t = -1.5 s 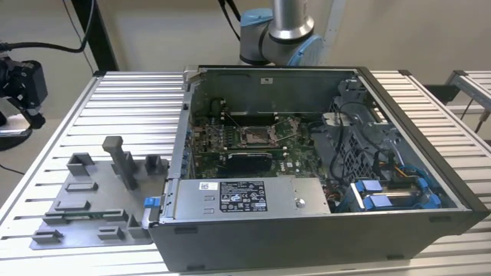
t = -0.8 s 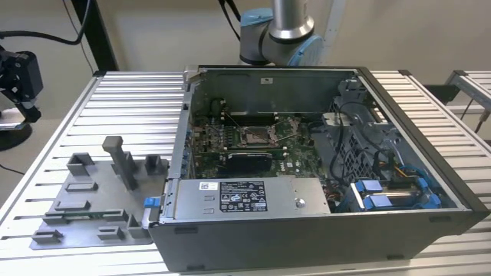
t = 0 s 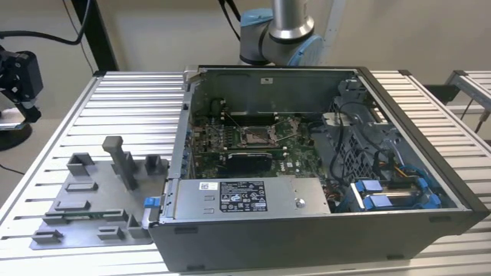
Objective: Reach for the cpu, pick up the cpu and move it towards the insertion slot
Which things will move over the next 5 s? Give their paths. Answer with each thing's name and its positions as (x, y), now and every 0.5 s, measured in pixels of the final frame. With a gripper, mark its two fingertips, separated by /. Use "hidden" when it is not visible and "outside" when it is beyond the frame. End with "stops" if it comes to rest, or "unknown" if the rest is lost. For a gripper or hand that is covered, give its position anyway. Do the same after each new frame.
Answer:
square silver CPU chip: (9, 119) (18, 119) (26, 118) (35, 118) (41, 118) (41, 118) (42, 118) (44, 118) (54, 117) (63, 117) (72, 117)
gripper: (17, 119)/(17, 119) (18, 119)/(18, 119) (27, 119)/(27, 119) (40, 119)/(40, 119) (50, 119)/(50, 119) (50, 119)/(50, 119) (50, 119)/(50, 119) (51, 119)/(51, 119) (60, 119)/(60, 119) (71, 119)/(71, 119) (79, 119)/(79, 119)

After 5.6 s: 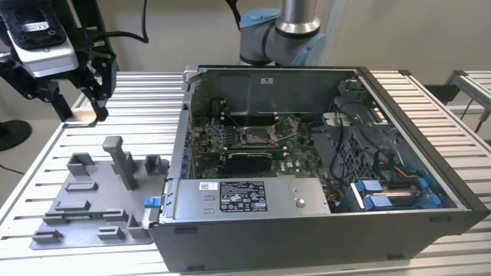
square silver CPU chip: (82, 117) (92, 116) (102, 116) (112, 116) (122, 116) (132, 115) (143, 115) (154, 115) (164, 114) (173, 114) (181, 114)
gripper: (88, 119)/(88, 119) (96, 119)/(96, 119) (105, 119)/(105, 119) (116, 118)/(116, 118) (127, 118)/(127, 118) (138, 118)/(138, 118) (148, 118)/(148, 118) (158, 118)/(158, 118) (168, 118)/(168, 118) (177, 118)/(177, 118) (186, 118)/(186, 118)

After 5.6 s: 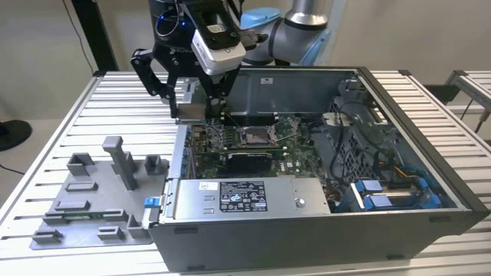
square silver CPU chip: (192, 113) (201, 113) (210, 113) (219, 113) (228, 113) (239, 113) (249, 112) (258, 112) (267, 111) (275, 111) (280, 111)
gripper: (195, 118)/(195, 118) (202, 118)/(202, 118) (211, 118)/(211, 118) (220, 117)/(220, 117) (229, 117)/(229, 117) (239, 117)/(239, 117) (249, 117)/(249, 117) (258, 117)/(258, 117) (266, 117)/(266, 117) (273, 117)/(273, 117) (279, 117)/(279, 117)

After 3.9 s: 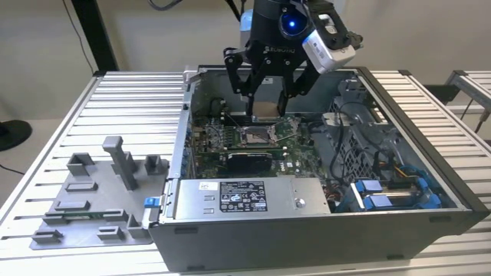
square silver CPU chip: (265, 111) (273, 111) (279, 111) (283, 111) (285, 110) (285, 110) (285, 110) (284, 109) (283, 105) (282, 101) (281, 97)
gripper: (264, 117)/(264, 117) (272, 117)/(272, 117) (278, 117)/(278, 117) (282, 117)/(282, 117) (283, 117)/(283, 117) (283, 117)/(283, 117) (283, 117)/(283, 117) (283, 115)/(283, 115) (282, 112)/(282, 112) (280, 107)/(280, 107) (279, 104)/(279, 104)

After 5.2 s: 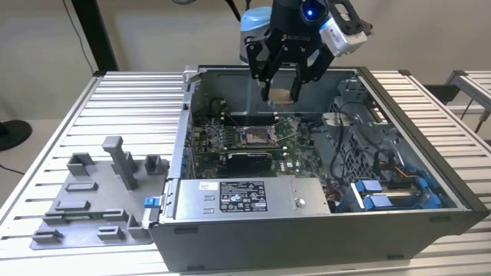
square silver CPU chip: (280, 96) (280, 95) (279, 93) (279, 92) (278, 90) (278, 88) (277, 86) (276, 83) (275, 81) stops
gripper: (279, 102)/(279, 102) (278, 99)/(278, 99) (278, 99)/(278, 99) (278, 99)/(278, 99) (277, 97)/(277, 97) (277, 94)/(277, 94) (276, 91)/(276, 91) (275, 89)/(275, 89) (274, 86)/(274, 86) (274, 84)/(274, 84) (273, 82)/(273, 82)

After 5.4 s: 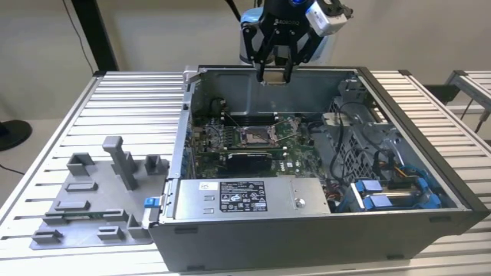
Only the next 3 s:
square silver CPU chip: (274, 77) (273, 77) (272, 75) (270, 72) (268, 68) stops
gripper: (273, 82)/(273, 82) (273, 82)/(273, 82) (271, 79)/(271, 79) (269, 76)/(269, 76) (268, 72)/(268, 72) stops

